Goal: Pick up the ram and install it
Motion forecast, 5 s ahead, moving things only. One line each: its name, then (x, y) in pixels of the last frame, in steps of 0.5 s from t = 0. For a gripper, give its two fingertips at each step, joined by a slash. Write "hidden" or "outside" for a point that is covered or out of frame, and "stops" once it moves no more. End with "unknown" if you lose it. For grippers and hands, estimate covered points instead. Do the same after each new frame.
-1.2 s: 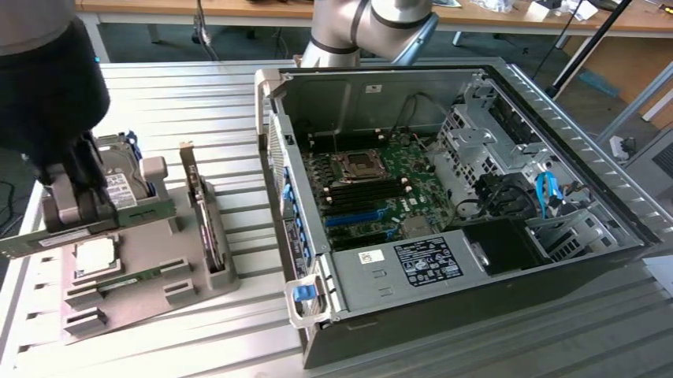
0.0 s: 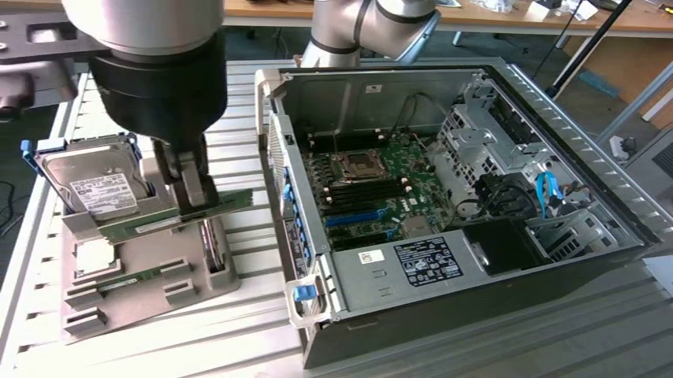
green RAM stick: (177, 215) (207, 212) (238, 208) (266, 205) (288, 203) (315, 199) (341, 195) (364, 193) (385, 190) (406, 186) (427, 183)
black two-finger gripper: (199, 211)/(197, 205) (228, 208)/(225, 202) (257, 205)/(254, 199) (284, 202)/(281, 196) (305, 199)/(302, 193) (331, 195)/(328, 189) (356, 192)/(353, 186) (378, 189)/(374, 182) (398, 186)/(395, 180) (419, 183)/(415, 177) (440, 180)/(436, 174)

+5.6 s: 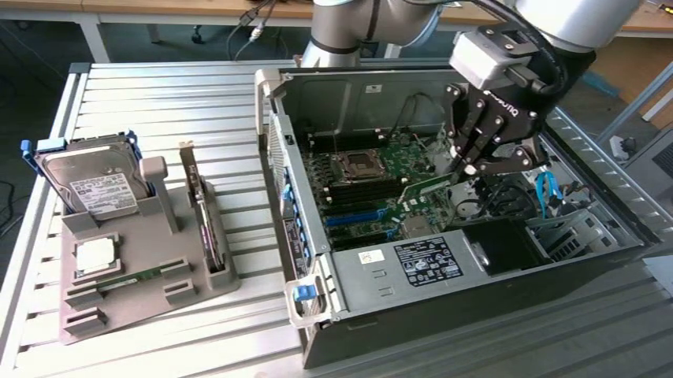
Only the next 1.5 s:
green RAM stick: (452, 180) (465, 177) (463, 171) (455, 162)
black two-finger gripper: (465, 176)/(461, 171) (477, 174)/(473, 168) (474, 168)/(470, 163) (467, 160)/(463, 154)

